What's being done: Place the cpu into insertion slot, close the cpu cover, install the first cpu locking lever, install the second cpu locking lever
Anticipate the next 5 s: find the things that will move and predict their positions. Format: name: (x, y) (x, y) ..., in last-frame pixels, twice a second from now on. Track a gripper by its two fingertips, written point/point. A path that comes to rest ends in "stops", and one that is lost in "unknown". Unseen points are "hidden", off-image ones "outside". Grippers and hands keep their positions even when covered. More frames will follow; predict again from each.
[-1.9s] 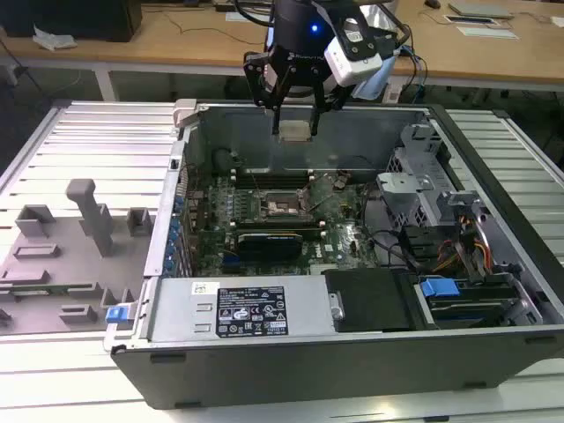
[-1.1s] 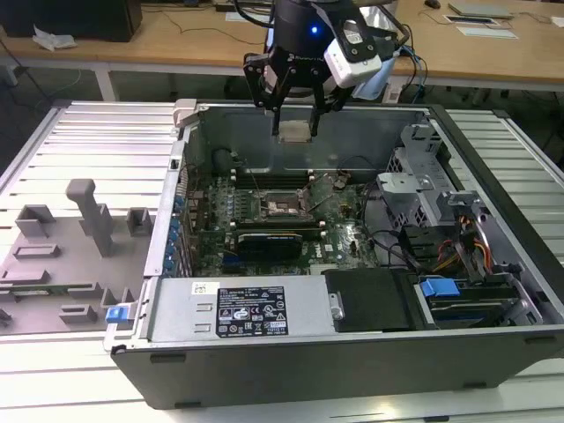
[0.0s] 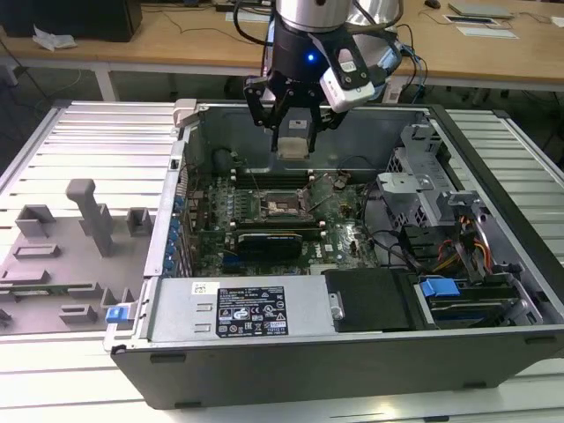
silver square CPU: (293, 148) (292, 152) (292, 155) (291, 159) (291, 162) (291, 164) (291, 166) stops
gripper: (308, 150)/(277, 149) (307, 154)/(277, 153) (306, 157)/(277, 156) (306, 160)/(276, 159) (305, 164)/(276, 163) (305, 168)/(276, 166) (306, 169)/(277, 165) (307, 170)/(278, 165) (308, 172)/(280, 165) stops

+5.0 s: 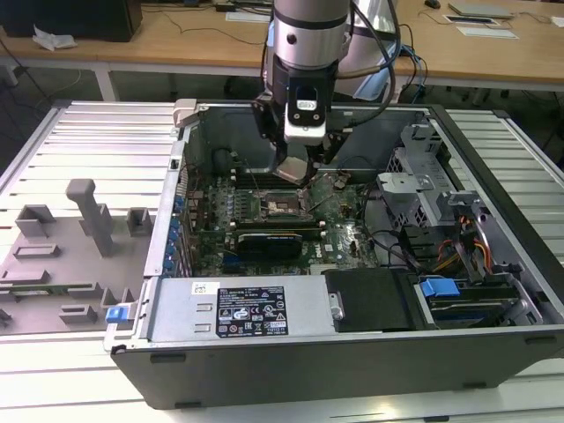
silver square CPU: (292, 170) (292, 171) (292, 173) (293, 174) (293, 175) (293, 177) (294, 178) (294, 179) (294, 183) (294, 187) (293, 191)
gripper: (309, 176)/(283, 165) (309, 178)/(285, 165) (309, 180)/(288, 165) (309, 183)/(290, 166) (308, 185)/(292, 167) (307, 186)/(294, 168) (306, 188)/(296, 169) (305, 192)/(298, 172) (304, 196)/(298, 177) (302, 201)/(298, 181) (299, 205)/(295, 185)

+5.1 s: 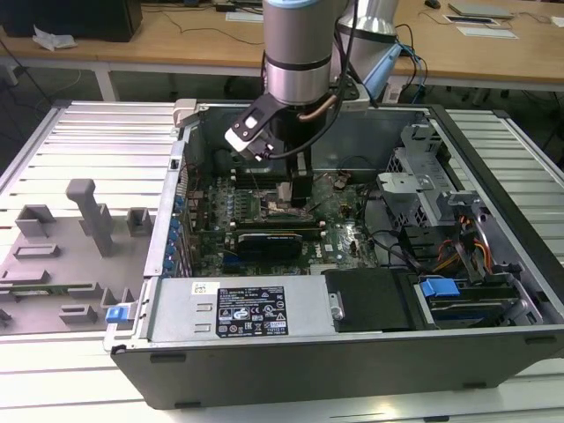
silver square CPU: (293, 192) (292, 194) (291, 195) (289, 197) (287, 199) (285, 200) (284, 201) stops
gripper: (298, 205)/(295, 185) (297, 205)/(294, 186) (296, 208)/(293, 189) (295, 210)/(292, 191) (291, 211)/(289, 193) (289, 213)/(287, 194) stops

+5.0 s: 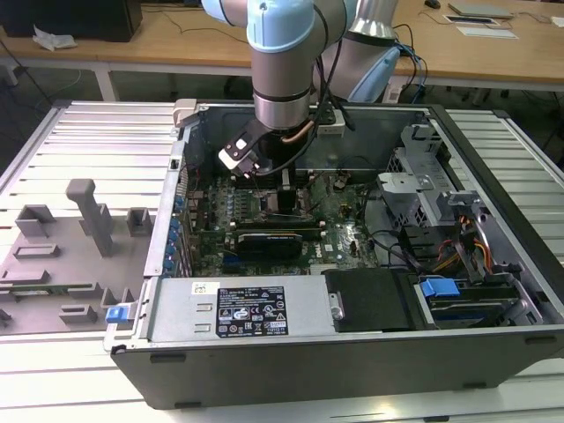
gripper: (286, 214)/(284, 196) (286, 215)/(284, 197) (286, 216)/(284, 195) (286, 213)/(284, 192) (286, 213)/(284, 192) (286, 209)/(284, 198) (285, 203)/(285, 203) (285, 202)/(285, 202) (286, 195)/(286, 195) (287, 187)/(287, 187) (287, 184)/(287, 184)

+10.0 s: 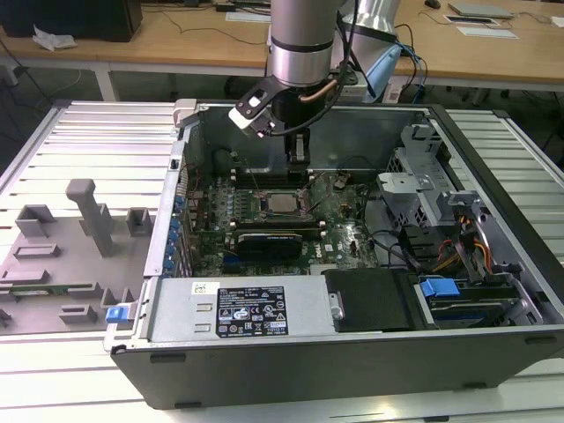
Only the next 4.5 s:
gripper: (294, 181)/(294, 181) (299, 181)/(299, 181) (304, 181)/(304, 181) (306, 179)/(306, 179) (307, 179)/(307, 179) (312, 179)/(312, 179) (320, 179)/(320, 179) (334, 179)/(334, 179) (338, 179)/(338, 179) (338, 183)/(338, 183)

